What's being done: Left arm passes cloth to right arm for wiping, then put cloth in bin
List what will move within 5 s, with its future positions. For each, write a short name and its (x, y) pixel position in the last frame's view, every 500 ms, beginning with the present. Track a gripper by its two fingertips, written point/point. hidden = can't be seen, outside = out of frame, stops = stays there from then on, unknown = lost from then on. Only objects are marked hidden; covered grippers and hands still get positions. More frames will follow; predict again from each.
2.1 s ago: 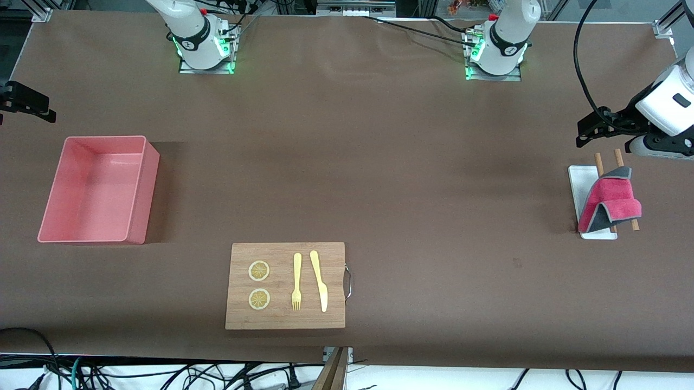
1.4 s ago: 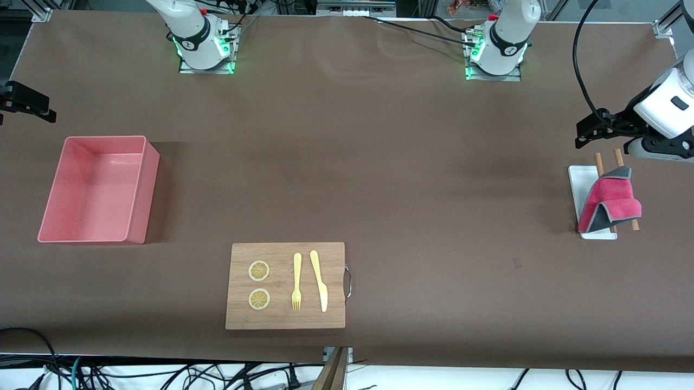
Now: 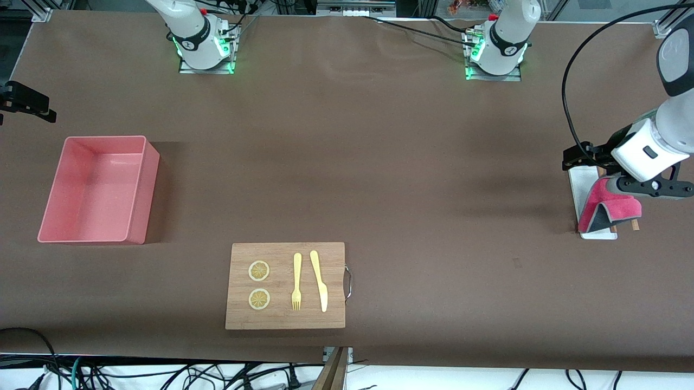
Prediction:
robot's left gripper: (565, 166)/(606, 170) (587, 168)/(627, 177) (608, 164)/(644, 183) (601, 190)/(619, 220) (607, 193)/(613, 224) (609, 192)/(611, 224) (629, 178)/(632, 210) (633, 156)/(641, 187) (625, 161)/(632, 183) (625, 171)/(625, 172) (633, 161)/(633, 162)
robot's right gripper: (3, 120)/(53, 118) (3, 120)/(53, 118) (3, 121)/(53, 119) (3, 121)/(53, 119) (2, 121)/(51, 119) (3, 121)/(51, 119) (3, 121)/(51, 119) (7, 123)/(54, 122) (16, 133)/(62, 131) stops

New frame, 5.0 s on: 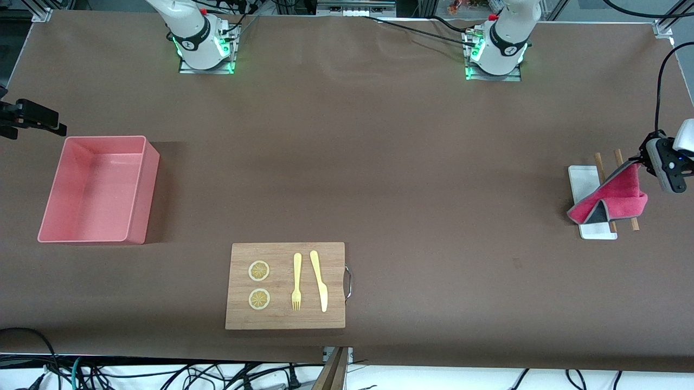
pink and grey cloth: (613, 197) (573, 166) (512, 173) (451, 181) (396, 186) (380, 176) (363, 166) (355, 162) stops
robot's left gripper: (634, 160)/(634, 161) (604, 154)/(604, 155) (529, 149)/(530, 150) (467, 165)/(467, 166) (398, 153)/(398, 154) (370, 137)/(370, 137) (354, 134)/(354, 134) stops
robot's right gripper: (18, 134)/(63, 132) (30, 142)/(73, 139) (70, 157)/(109, 153) (132, 178)/(166, 182) (215, 200)/(244, 215) (249, 209)/(277, 225) (277, 205)/(304, 219) (292, 198)/(320, 211) (303, 196)/(331, 209) (319, 193)/(348, 204) (330, 188)/(358, 198)

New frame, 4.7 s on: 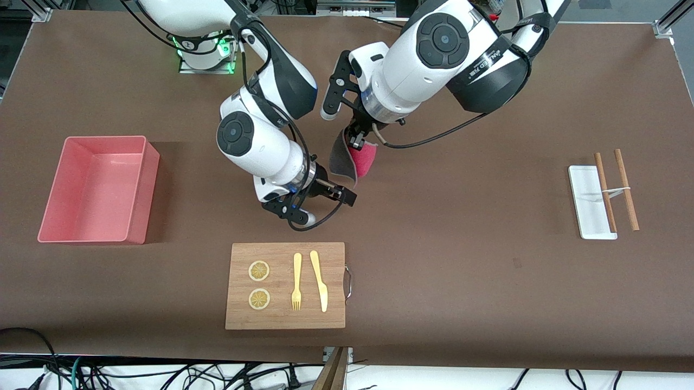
pink and grey cloth: (351, 159) (354, 164) (354, 164) (355, 164) (355, 164) (356, 163) (349, 170) (336, 182) (310, 185) (277, 184) (260, 186)
robot's left gripper: (349, 133)/(349, 133) (349, 133)/(349, 134) (349, 133)/(349, 134) (349, 134)/(349, 134) (349, 134)/(349, 134) (349, 134)/(349, 134) (349, 134)/(349, 134) (351, 125)/(346, 141) (355, 114)/(345, 150) (388, 115)/(383, 154) (473, 132)/(476, 173)
robot's right gripper: (322, 192)/(351, 203) (335, 185)/(364, 194) (334, 185)/(362, 193) (337, 181)/(364, 188) (333, 180)/(360, 185) (335, 179)/(354, 181) (344, 180)/(345, 180) (337, 181)/(337, 181) (306, 172)/(306, 172) (272, 167)/(273, 168) (248, 172)/(248, 172)

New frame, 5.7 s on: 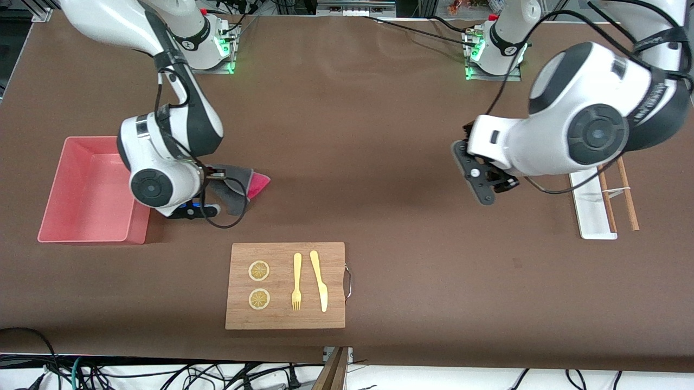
pink and grey cloth: (237, 188) (200, 189) (184, 192) (184, 193) (209, 195) (243, 199) (277, 202) (300, 202) (298, 197) (279, 193) (242, 195)
robot's left gripper: (466, 141)/(484, 176) (491, 158)/(521, 189) (533, 157)/(576, 171) (546, 146)/(589, 151) (558, 148)/(601, 151) (558, 149)/(601, 151) (562, 150)/(605, 152) stops
robot's right gripper: (206, 173)/(207, 173) (163, 181)/(163, 181) (147, 186)/(148, 186) (181, 193)/(182, 193) (223, 198)/(224, 198) (265, 198)/(266, 198) (306, 195)/(306, 195) (328, 192)/(329, 192) (291, 186)/(292, 187) (248, 190)/(248, 190) (204, 196)/(204, 196)

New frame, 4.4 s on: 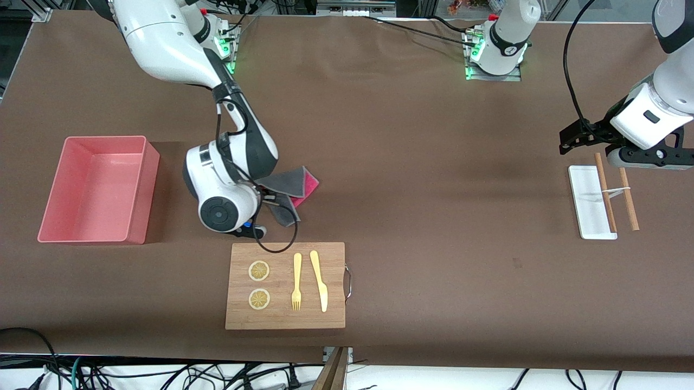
pink and grey cloth: (286, 193) (249, 195) (211, 197) (155, 182) (90, 161) (80, 157) (97, 168) (107, 175) (113, 177) stops
robot's right gripper: (256, 189)/(256, 189) (212, 195)/(213, 195) (171, 196)/(172, 196) (132, 169)/(132, 169) (50, 139)/(51, 139) (39, 136)/(39, 136) (73, 152)/(73, 152) (96, 168)/(96, 168) (112, 178)/(112, 178) (100, 185)/(114, 183) (63, 173)/(97, 165)

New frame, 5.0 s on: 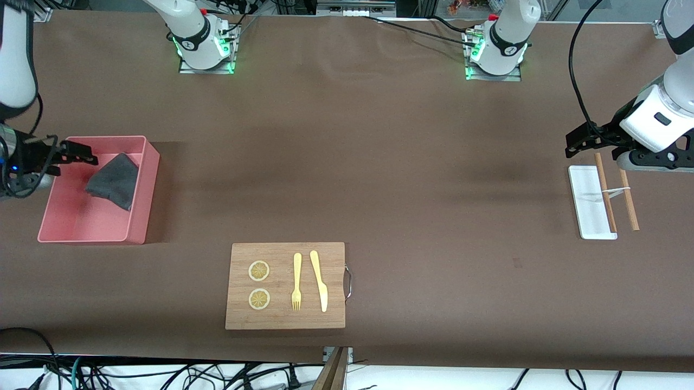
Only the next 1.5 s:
robot's right gripper: (60, 171)/(94, 162) (13, 152)/(60, 138) (42, 124)/(86, 119) (54, 112)/(97, 115)

